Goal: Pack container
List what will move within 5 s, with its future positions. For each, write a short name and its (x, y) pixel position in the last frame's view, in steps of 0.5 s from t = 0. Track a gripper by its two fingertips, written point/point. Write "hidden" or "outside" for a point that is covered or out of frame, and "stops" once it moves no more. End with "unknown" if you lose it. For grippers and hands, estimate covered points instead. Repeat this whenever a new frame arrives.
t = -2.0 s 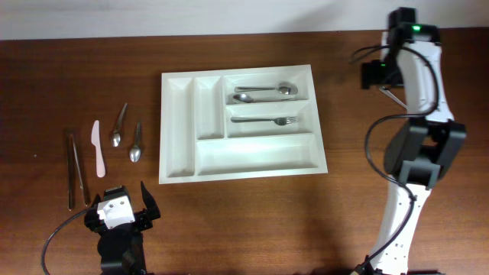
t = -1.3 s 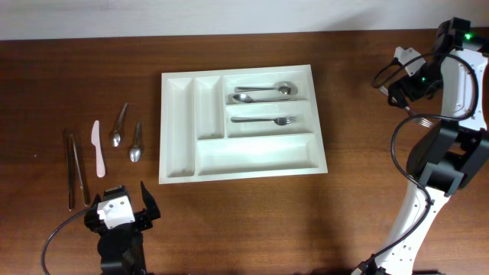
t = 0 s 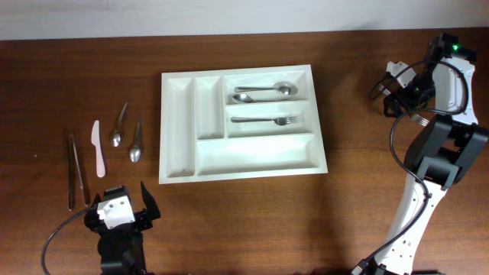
metal fork: (407, 108) (407, 108) (407, 108) (407, 108) (403, 108) (403, 108) (413, 82) (383, 79) (343, 81) (303, 83) (282, 92)
robot's right gripper: (387, 114)/(410, 98) (388, 114)/(411, 98) (387, 120)/(410, 104) (388, 118)/(409, 104) (397, 109)/(402, 106) (400, 104)/(400, 104) (409, 82)/(409, 82) (377, 54)/(377, 54) (328, 73)/(328, 73) (300, 84)/(300, 84) (281, 91)/(281, 91)

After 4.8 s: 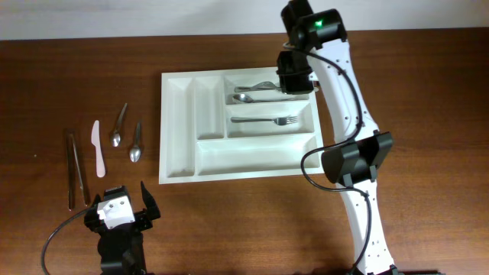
metal fork: (284, 87) (280, 99) (274, 110) (274, 126) stops
robot's right gripper: (283, 90)/(283, 90) (280, 102)/(280, 102) (275, 115)/(275, 116) (279, 108)/(281, 122) (325, 67)/(350, 90) (362, 76)/(398, 78) (386, 78)/(421, 83) (392, 68)/(432, 72) (389, 105)/(429, 109) (400, 114)/(445, 121) (392, 115)/(435, 114)

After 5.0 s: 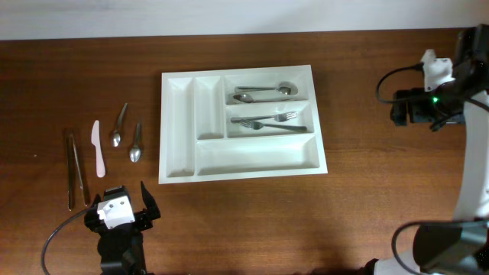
robot's left gripper: (99, 196)/(141, 184) (96, 193)/(139, 181) (81, 189)/(128, 175) (38, 163)/(89, 147) (66, 163)/(109, 152) (58, 122)/(99, 112) (40, 133)/(81, 118) (32, 150)/(71, 133) (37, 156)/(77, 145) (49, 168)/(87, 158) (47, 186)/(83, 172)
robot's right gripper: (392, 115)/(435, 114) (409, 120)/(451, 120) (412, 117)/(454, 118) stops

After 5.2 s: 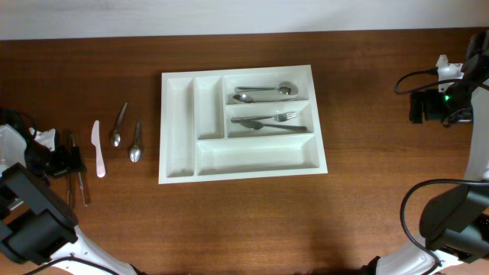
metal tongs: (74, 169) (74, 169) (74, 169) (74, 169) (74, 169) (74, 169) (69, 156) (77, 125) (166, 106) (257, 128) (267, 142)
robot's left gripper: (46, 183)/(82, 170) (50, 178)/(85, 168) (52, 174)/(87, 165) (52, 174)/(87, 165) (53, 175)/(88, 166) (68, 172)/(75, 170) (71, 172)/(74, 171) (66, 121)/(69, 121) (174, 105)/(176, 106) (265, 129)/(266, 132) (268, 143)/(269, 145)

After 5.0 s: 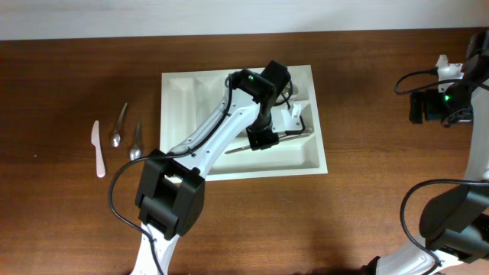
metal tongs: (267, 142) (259, 151) (255, 155) stops
robot's left gripper: (268, 143)/(269, 145) (257, 149)/(258, 153) (253, 154)/(255, 161) (252, 145)/(258, 168) (267, 81)/(283, 115) (179, 50)/(217, 61) (100, 83)/(139, 70) (98, 99)/(134, 88) (104, 122)/(138, 110) (86, 111)/(122, 96) (56, 145)/(98, 131)

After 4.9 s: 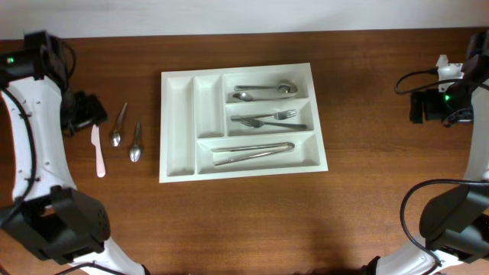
robot's left gripper: (56, 141)/(98, 124) (67, 139)/(107, 132) (72, 156)/(110, 146) (61, 156)/(98, 143) (63, 152)/(100, 141) (72, 158)/(108, 147) (78, 158)/(112, 147) (82, 161)/(115, 150) (82, 161)/(116, 150) (83, 160)/(116, 149) (90, 158)/(103, 154)

